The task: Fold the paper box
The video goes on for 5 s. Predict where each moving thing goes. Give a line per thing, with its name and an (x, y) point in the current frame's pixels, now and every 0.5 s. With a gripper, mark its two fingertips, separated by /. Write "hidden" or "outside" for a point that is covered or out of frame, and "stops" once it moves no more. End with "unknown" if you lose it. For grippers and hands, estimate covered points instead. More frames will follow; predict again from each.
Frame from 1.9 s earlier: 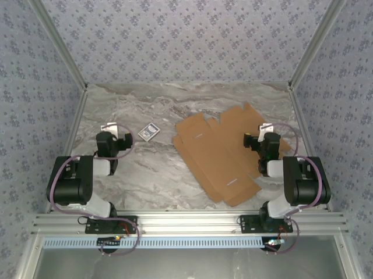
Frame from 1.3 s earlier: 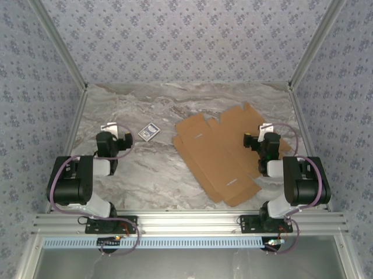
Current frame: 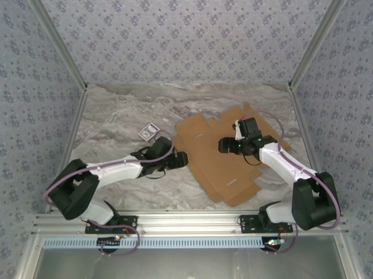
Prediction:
brown cardboard box: (228, 150) (228, 150) (238, 147) (225, 126) (211, 105) (184, 96) (181, 98) (181, 99) (183, 101) (185, 103) (186, 105)
robot's left gripper: (170, 163)/(185, 159) (184, 162)/(192, 159) (194, 155)/(196, 154) (190, 135)/(190, 135) (177, 86)/(177, 86) (163, 74)/(163, 74) (163, 72)/(163, 72) (160, 72)/(160, 72) (175, 73)/(175, 73) (182, 73)/(182, 73) (184, 75)/(184, 75)
robot's right gripper: (221, 146)/(237, 148) (222, 155)/(234, 157) (221, 155)/(230, 157) (222, 141)/(234, 141) (223, 99)/(238, 91) (226, 82)/(244, 67) (225, 80)/(243, 63) (221, 88)/(238, 67) (210, 87)/(222, 62) (206, 81)/(210, 69) (210, 74)/(210, 74)

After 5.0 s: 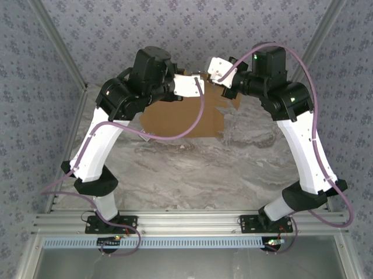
brown cardboard box: (186, 105) (195, 108) (197, 110) (197, 109) (197, 110) (198, 113) (198, 116) (199, 116) (198, 115) (201, 110) (201, 109)
robot's left gripper: (184, 75)/(184, 75) (162, 60)/(170, 74) (113, 86)/(132, 98) (133, 92)/(140, 98) (137, 88)/(137, 88) (138, 90)/(138, 90) (139, 90)/(139, 90) (140, 89)/(140, 89) (141, 88)/(141, 88) (130, 86)/(141, 96) (132, 87)/(144, 97)
robot's right gripper: (210, 74)/(210, 74) (230, 74)/(230, 74) (239, 76)/(239, 76) (241, 78)/(241, 77) (237, 84)/(245, 72) (225, 85)/(237, 63) (218, 95)/(226, 76) (217, 91)/(220, 82) (219, 88)/(219, 87) (224, 86)/(224, 85) (228, 86)/(228, 86)

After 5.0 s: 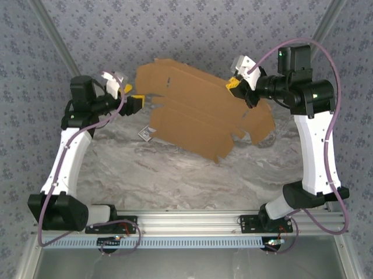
brown cardboard box: (201, 109) (198, 110) (195, 113) (193, 113) (191, 119) (187, 137) (192, 142) (198, 144) (205, 145) stops
robot's left gripper: (132, 88)/(144, 97) (147, 84)/(147, 84) (145, 87)/(145, 87) (145, 86)/(145, 86) (143, 87)/(143, 87) (143, 99)/(143, 99) (137, 99)/(143, 97) (176, 131)/(183, 131) (201, 143)/(206, 144) (207, 141)/(210, 142) (208, 141)/(211, 142)
robot's right gripper: (228, 86)/(228, 86) (228, 86)/(228, 85) (224, 82)/(224, 81) (220, 80)/(220, 80) (221, 89)/(222, 88) (218, 108)/(218, 108) (231, 123)/(231, 123) (232, 122)/(232, 122) (232, 119)/(232, 119) (231, 119)/(232, 118) (228, 123)/(229, 123)

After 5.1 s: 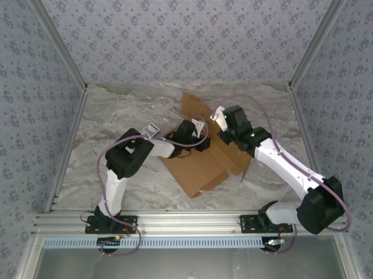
brown cardboard box: (205, 146) (200, 149) (198, 150) (197, 148) (198, 148) (198, 148) (199, 148) (198, 148) (206, 146) (206, 150) (205, 151)
robot's left gripper: (208, 141)/(210, 142) (208, 139)/(210, 140) (206, 140)/(209, 140) (202, 141)/(207, 142) (198, 144)/(204, 145) (196, 145)/(201, 147) (200, 146)/(203, 147) (197, 146)/(201, 147) (172, 128)/(179, 129) (169, 100)/(177, 101) (178, 103)/(188, 103)
robot's right gripper: (225, 126)/(226, 126) (216, 135)/(216, 135) (213, 136)/(213, 136) (223, 130)/(223, 129) (228, 129)/(229, 129) (229, 127)/(229, 127) (223, 130)/(223, 130) (224, 129)/(225, 128) (230, 122)/(230, 121) (223, 119)/(223, 118) (221, 118)/(221, 118)

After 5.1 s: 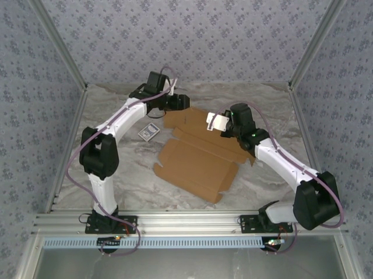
brown cardboard box: (205, 152) (203, 150) (203, 149) (203, 148) (209, 144) (210, 147) (209, 148) (208, 145) (208, 144) (209, 143) (210, 145)
robot's left gripper: (180, 105)/(189, 104) (186, 106)/(193, 102) (187, 105)/(190, 102) (179, 107)/(186, 103) (165, 124)/(175, 125) (176, 126)/(186, 129) (180, 131)/(188, 133) (189, 129)/(195, 130) (192, 134)/(199, 136) (187, 130)/(195, 133) (150, 117)/(159, 118)
robot's right gripper: (221, 118)/(221, 117) (220, 117)/(220, 116) (220, 116)/(220, 116) (220, 116)/(220, 115) (226, 112)/(227, 111) (229, 114)/(229, 114) (229, 114)/(229, 113) (227, 112)/(227, 112) stops

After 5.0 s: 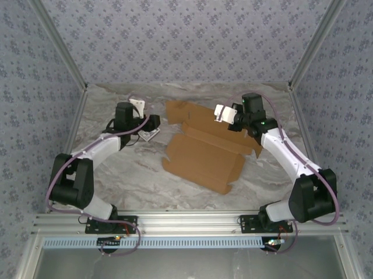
robot's left gripper: (149, 117)/(159, 118) (143, 104)/(153, 102) (163, 114)/(170, 114) (165, 121)/(171, 123) (168, 125)/(174, 128) (168, 126)/(174, 131) (171, 125)/(176, 130) (171, 125)/(177, 131) (169, 126)/(176, 132) (169, 125)/(177, 131) (171, 120)/(179, 127)
robot's right gripper: (226, 114)/(226, 114) (224, 114)/(224, 114) (222, 112)/(222, 112) (221, 114)/(221, 114) (221, 116)/(221, 115) (221, 117)/(221, 116) (221, 117)/(221, 116) (219, 116)/(219, 116) (217, 117)/(217, 117) (217, 120)/(217, 120) (217, 121)/(217, 120)

